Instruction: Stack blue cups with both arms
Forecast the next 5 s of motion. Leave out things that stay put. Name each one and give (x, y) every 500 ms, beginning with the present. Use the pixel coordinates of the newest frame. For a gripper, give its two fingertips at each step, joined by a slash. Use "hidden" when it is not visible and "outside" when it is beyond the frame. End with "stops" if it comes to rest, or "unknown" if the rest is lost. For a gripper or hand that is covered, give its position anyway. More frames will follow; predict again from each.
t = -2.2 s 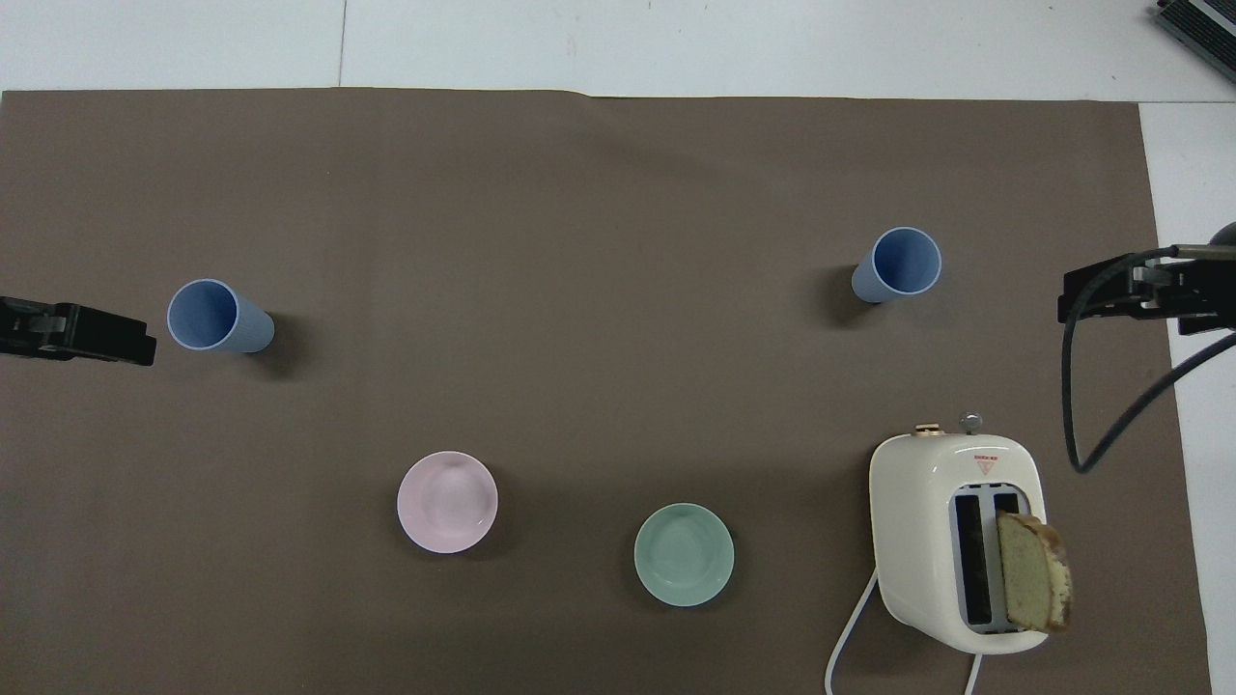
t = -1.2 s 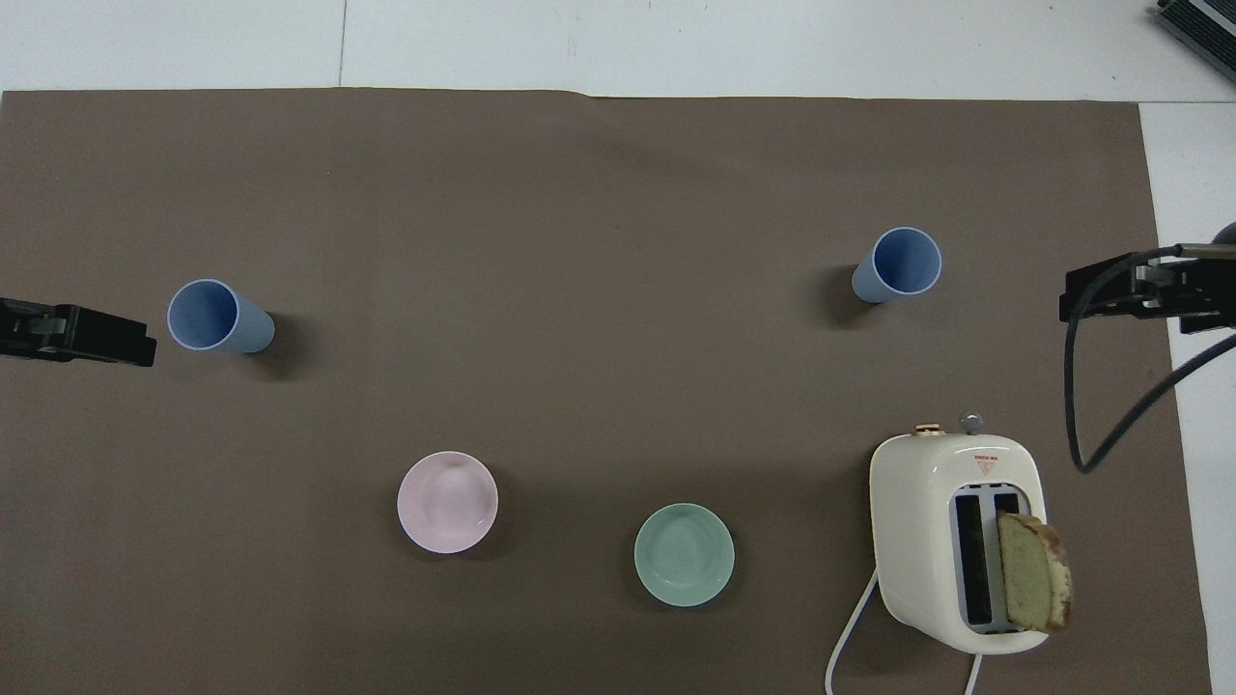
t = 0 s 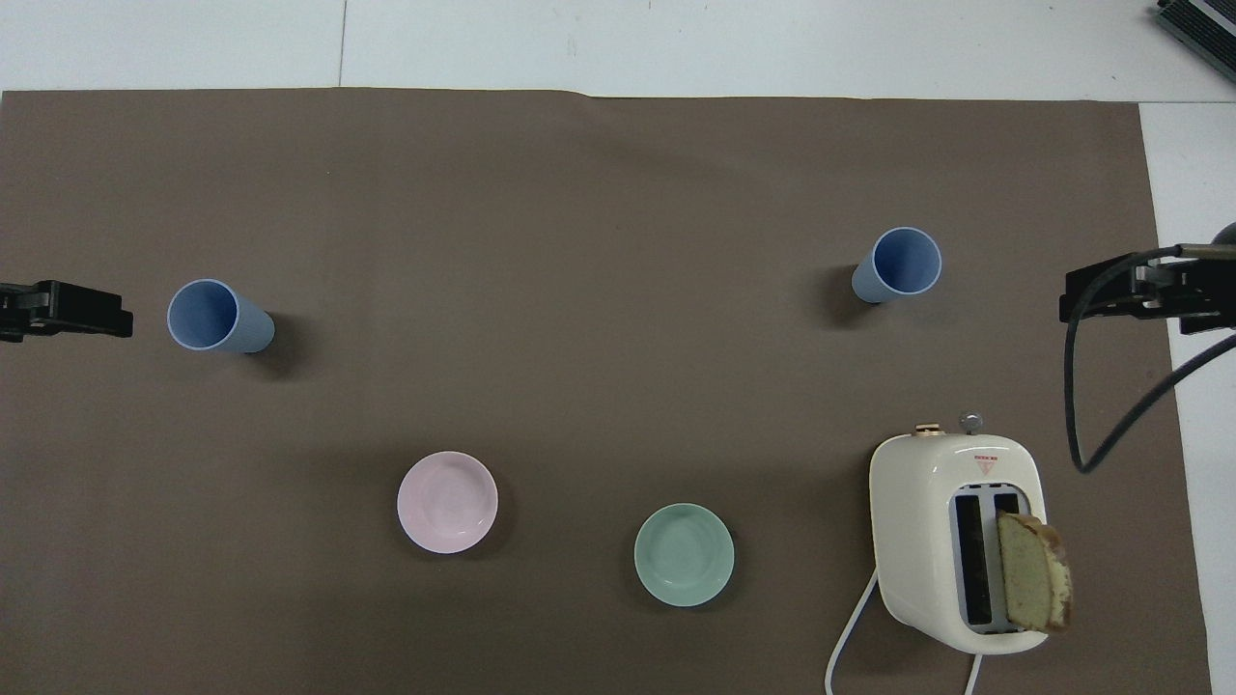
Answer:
blue cup: (218, 317) (218, 317) (218, 317) (218, 317) (217, 316) (211, 304) (235, 261) (381, 254) (498, 292) (562, 322) (579, 330)
robot's left gripper: (124, 320)/(21, 327) (100, 296)/(9, 312) (185, 303)/(112, 325) (207, 318)/(137, 340) (206, 319)/(160, 334) (184, 318)/(180, 319) (188, 266)/(184, 268) (351, 267)/(348, 269) (488, 305)/(484, 307) (540, 332)/(536, 333) (558, 338)/(552, 341)

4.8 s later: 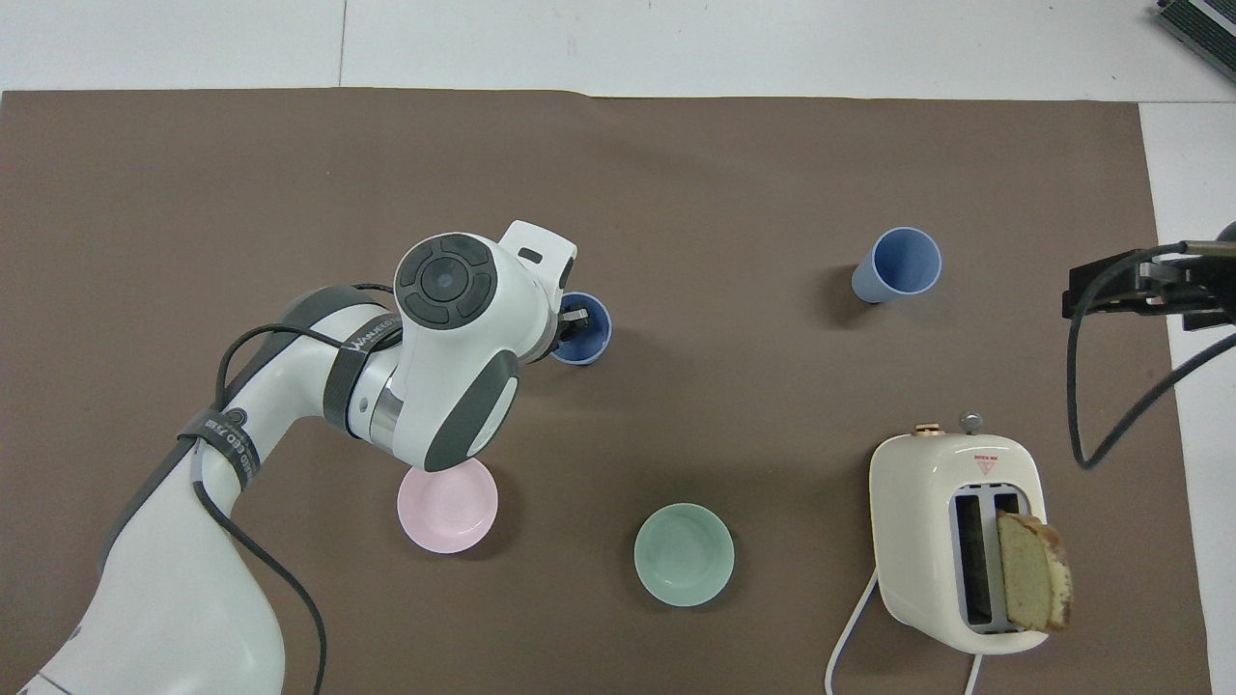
robot's left gripper: (553, 337)/(549, 338) (567, 330)/(528, 345) (464, 283)/(386, 303) (293, 300)/(201, 305) (199, 328)/(95, 325) (168, 341)/(59, 338) (132, 348)/(18, 348) stops
robot's right gripper: (1183, 317)/(1070, 306) (1184, 317)/(1071, 306) (1177, 321)/(1064, 311) (1178, 320)/(1065, 310) (1187, 308)/(1075, 296) (1185, 297)/(1074, 286) (1119, 238)/(1024, 229) (1015, 231)/(939, 228) (983, 253)/(917, 251) (958, 267)/(911, 266) (938, 258)/(934, 258)

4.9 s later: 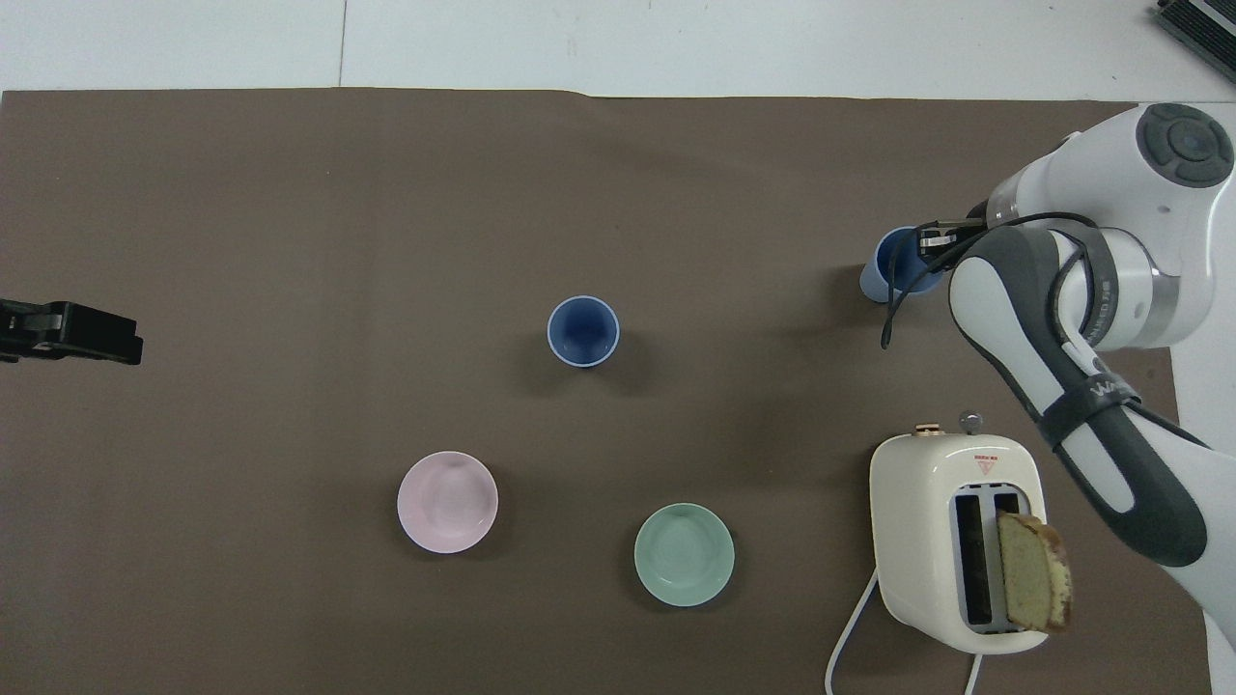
blue cup: (904, 265) (912, 246) (747, 295) (627, 322) (587, 321) stops
robot's right gripper: (935, 265)/(932, 265) (952, 248)/(948, 248) (857, 283)/(852, 284) (632, 338)/(628, 338) (630, 321)/(626, 321) (622, 325)/(618, 325) (646, 317)/(592, 319) (844, 314)/(747, 310) (1028, 364)/(920, 359) (1068, 343)/(958, 333) (1124, 312)/(1011, 303)

